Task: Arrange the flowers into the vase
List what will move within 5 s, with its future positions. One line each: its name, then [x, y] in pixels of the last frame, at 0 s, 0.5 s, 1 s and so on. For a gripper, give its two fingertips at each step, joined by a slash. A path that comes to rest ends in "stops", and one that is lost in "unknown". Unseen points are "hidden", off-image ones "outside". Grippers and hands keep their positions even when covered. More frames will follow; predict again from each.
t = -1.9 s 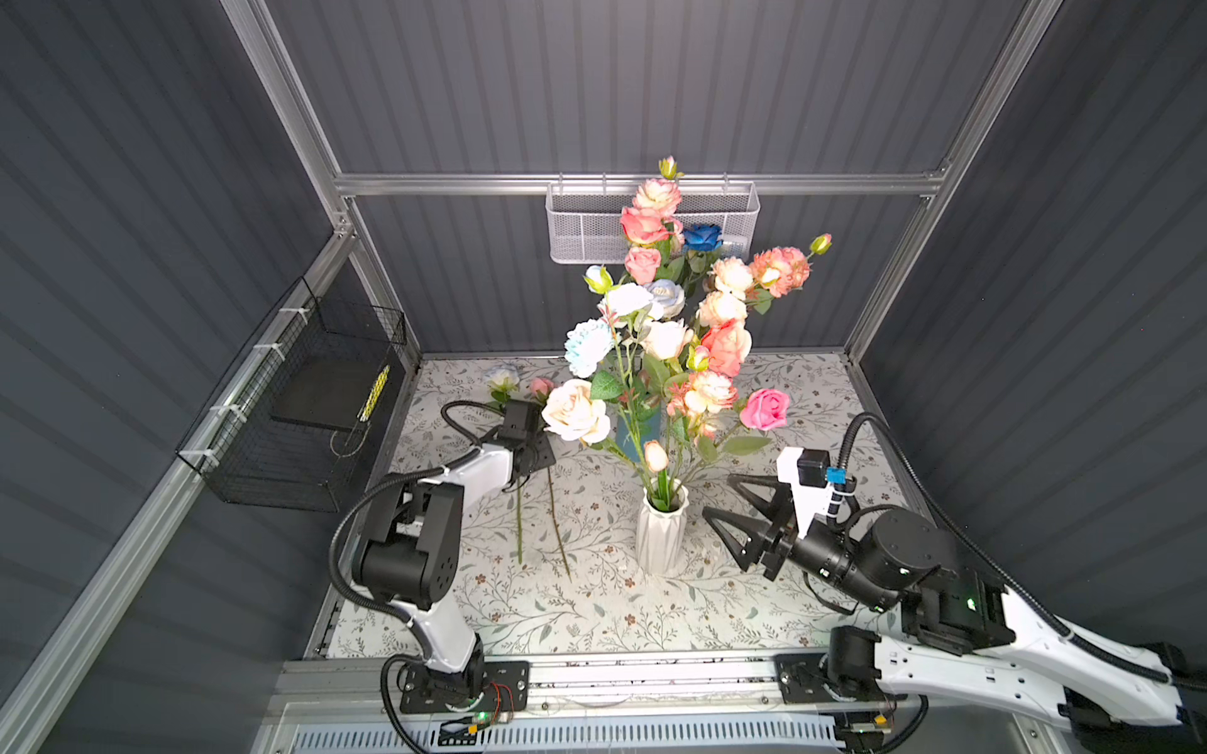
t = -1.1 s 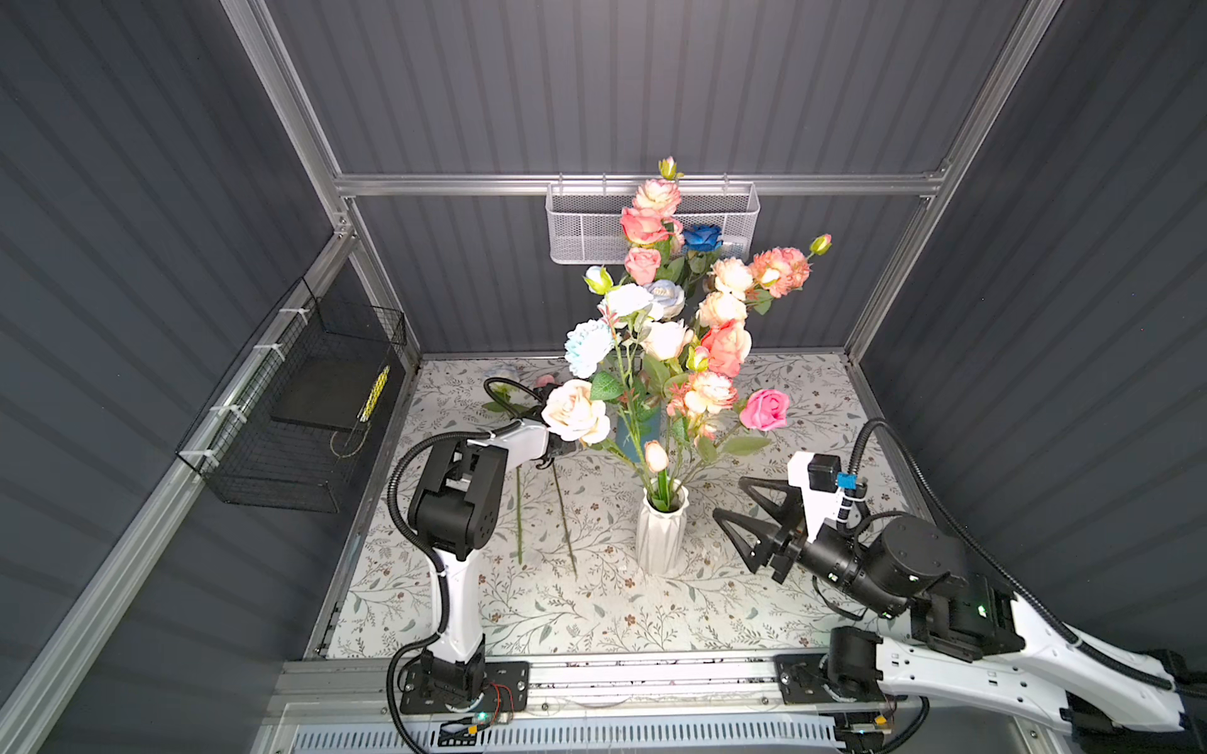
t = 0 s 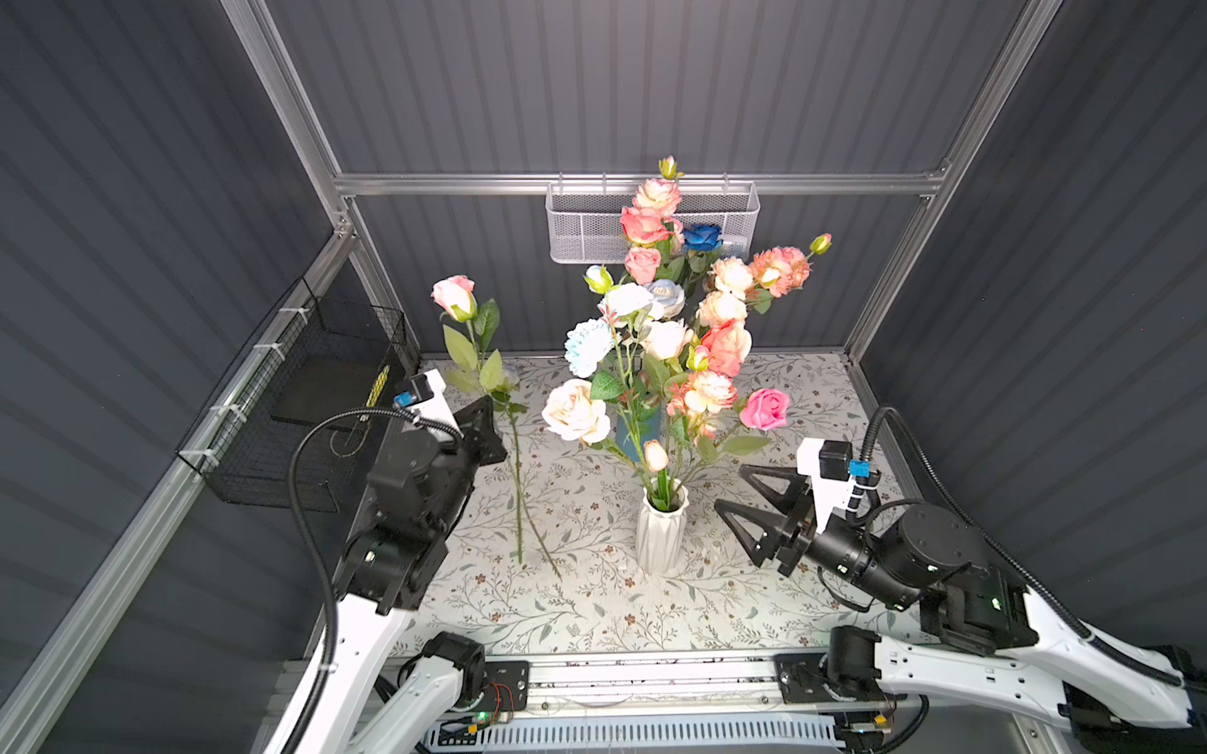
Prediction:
pale pink rose: [498, 418] [471, 415] [443, 411] [479, 422] [636, 394] [734, 367] [721, 373] [682, 424] [667, 459] stops
robot's left gripper: [489, 401]/[490, 400] [478, 417]/[480, 418] [467, 443]/[468, 445] [498, 440]/[500, 447] [472, 415]/[498, 473] [471, 434]/[513, 451] [471, 438]/[515, 451] [478, 439]/[522, 449] [494, 448]/[540, 440] [496, 476]/[531, 462] [500, 428]/[525, 418]
robot's right gripper: [714, 504]/[737, 470] [652, 512]/[663, 461] [505, 558]/[521, 493] [498, 527]/[500, 520] [579, 500]/[580, 495] [715, 420]/[717, 416] [679, 422]/[681, 419] [668, 462]/[675, 456] [677, 492]/[709, 467] [710, 498]/[737, 470] [721, 503]/[747, 475]

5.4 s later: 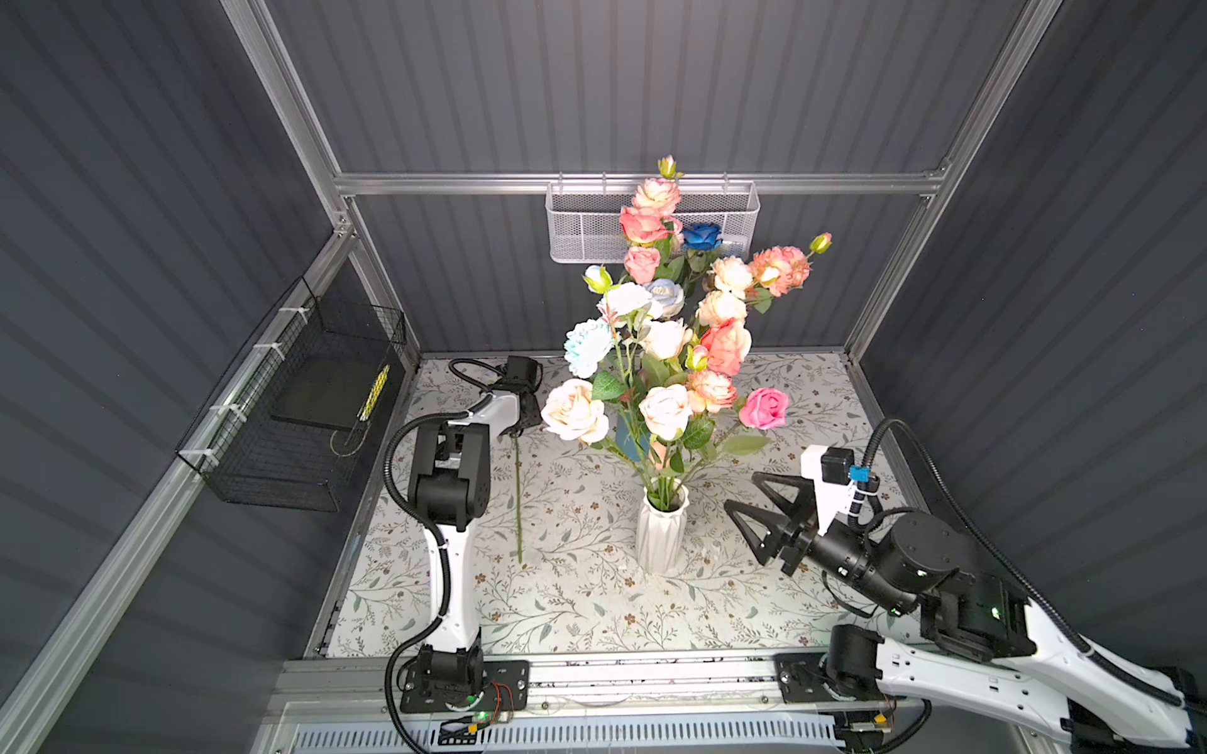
white rose: [513, 466] [524, 462] [524, 494] [522, 498] [499, 471] [476, 438] [479, 445] [488, 449] [532, 469] [677, 471] [811, 422]
robot's left gripper: [504, 423]/[525, 417] [516, 420]/[518, 419] [513, 449]/[515, 448] [510, 441]/[511, 440] [477, 404]/[479, 404] [475, 403]/[477, 403] [487, 433]/[489, 435] [503, 452]/[504, 455] [478, 424]/[513, 472] [446, 435]/[493, 439] [457, 452]/[504, 446]
robot's right gripper: [724, 504]/[751, 477] [731, 502]/[757, 476] [734, 500]/[761, 474] [721, 500]/[748, 474] [726, 495]/[748, 464] [659, 537]/[667, 473] [517, 567]/[530, 498] [484, 557]/[493, 524] [527, 548]/[528, 544] [642, 547]/[642, 542] [732, 492]/[734, 488]

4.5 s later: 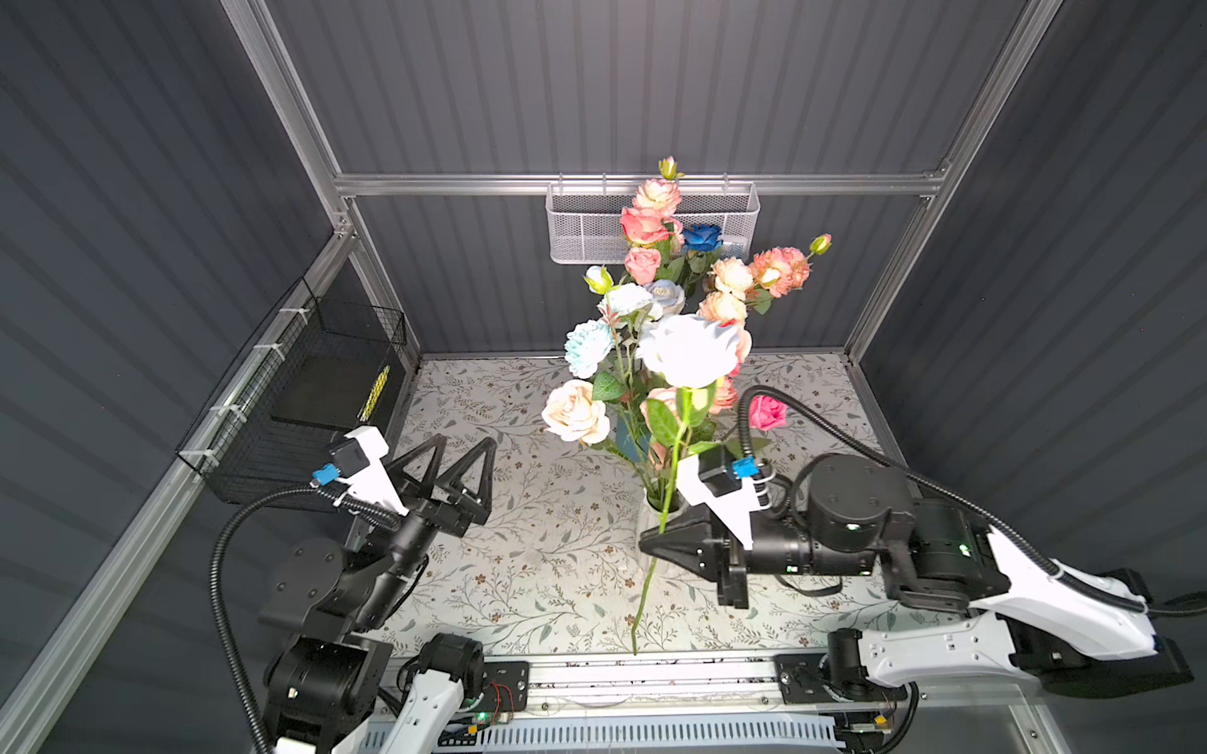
white rose: [677, 471] [811, 422] [879, 371] [783, 371] [753, 387] [724, 402] stops
robot's left gripper: [446, 435]/[493, 439] [457, 452]/[504, 446] [463, 454]/[510, 447] [466, 454]/[512, 447] [467, 453]/[513, 445] [472, 454]/[518, 446] [475, 452]/[520, 442] [467, 460]/[513, 441] [443, 465]/[490, 448] [447, 471]/[492, 461] [455, 466]/[500, 456]
robot's right gripper: [642, 547]/[642, 542] [732, 492]/[734, 488] [761, 436]/[764, 433] [709, 422]/[712, 418] [676, 463]/[679, 460] [671, 500]/[699, 471] [691, 559]/[720, 519] [720, 537]/[764, 525] [748, 492]/[797, 502] [785, 451]/[833, 471] [813, 435]/[865, 450]

